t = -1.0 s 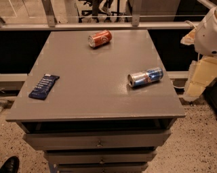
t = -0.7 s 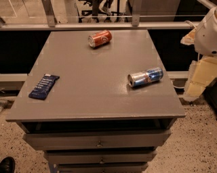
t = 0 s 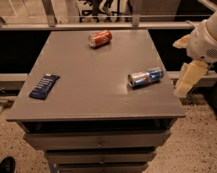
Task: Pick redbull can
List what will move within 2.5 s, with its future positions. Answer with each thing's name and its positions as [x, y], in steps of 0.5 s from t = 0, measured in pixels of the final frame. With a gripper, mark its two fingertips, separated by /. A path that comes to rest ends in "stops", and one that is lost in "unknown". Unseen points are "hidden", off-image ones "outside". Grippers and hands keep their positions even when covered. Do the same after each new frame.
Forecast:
blue and silver Red Bull can: [145, 77] [145, 77] [145, 77] [144, 76] [142, 69] [141, 64]
robot gripper: [178, 95]/[174, 45] [168, 90]/[164, 48] [158, 89]/[155, 53] [151, 84]/[149, 66] [150, 76]/[150, 64] [151, 71]/[151, 58]

